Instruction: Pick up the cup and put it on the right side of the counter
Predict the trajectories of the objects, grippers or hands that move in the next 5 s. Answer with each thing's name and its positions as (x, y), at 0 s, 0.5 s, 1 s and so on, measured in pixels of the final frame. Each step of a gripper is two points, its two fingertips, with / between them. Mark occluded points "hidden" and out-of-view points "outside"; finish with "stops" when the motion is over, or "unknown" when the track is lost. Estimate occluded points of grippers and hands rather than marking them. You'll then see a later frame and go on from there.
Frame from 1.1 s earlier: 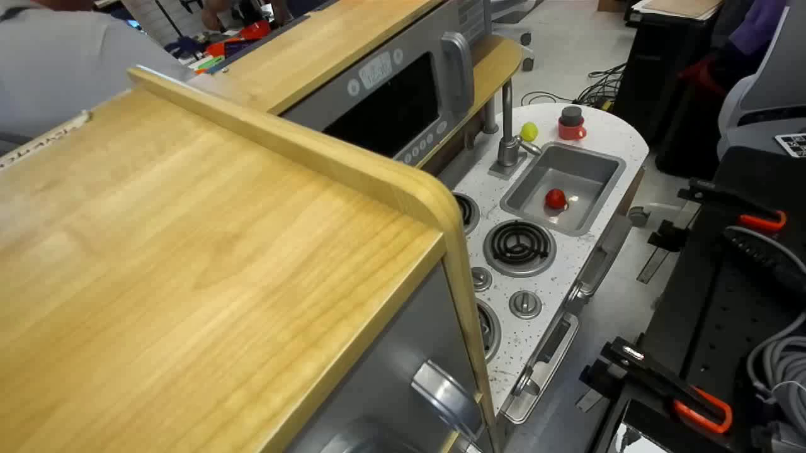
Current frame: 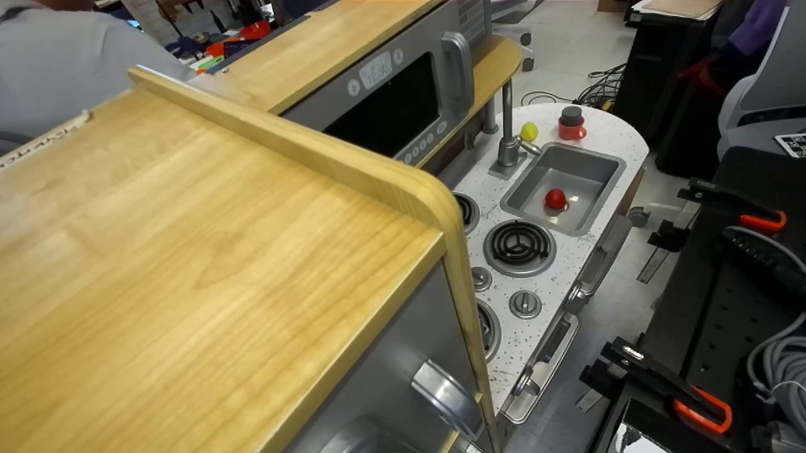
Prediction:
red cup with dark gray top: (572, 125) (572, 125) (572, 125) (572, 125) (572, 125) (572, 125) (572, 125) (571, 124) (564, 122) (572, 110) (597, 115)
gripper: outside outside (765, 29)/(724, 61) (719, 67)/(680, 94) (675, 90)/(636, 113) (632, 108)/(597, 128) (610, 118)/(578, 137) (593, 131)/(571, 144) (579, 133)/(574, 136) (586, 120)/(581, 123) (613, 125)/(608, 127)

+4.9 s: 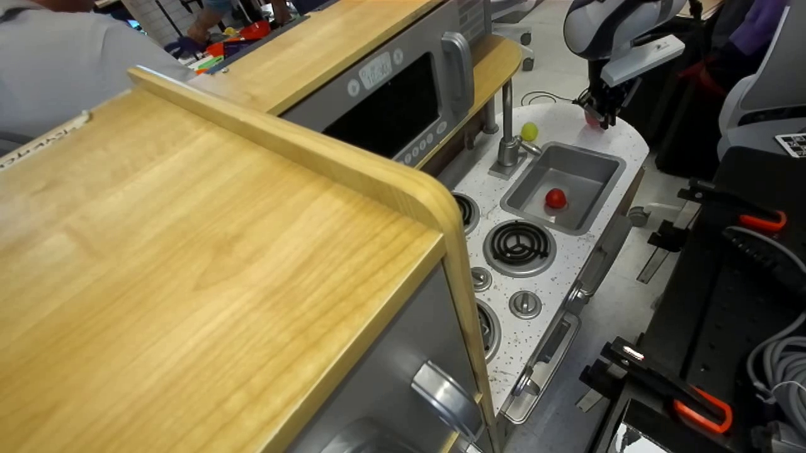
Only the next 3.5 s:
red cup with dark gray top: (597, 113) (596, 123) (607, 129) (613, 132) stops
gripper: (611, 123)/(606, 126) (611, 135)/(606, 138) (624, 143)/(619, 146) (641, 144)/(626, 151) (648, 119)/(611, 136) (669, 72)/(627, 94) (663, 25)/(628, 54) (645, 8)/(622, 41)

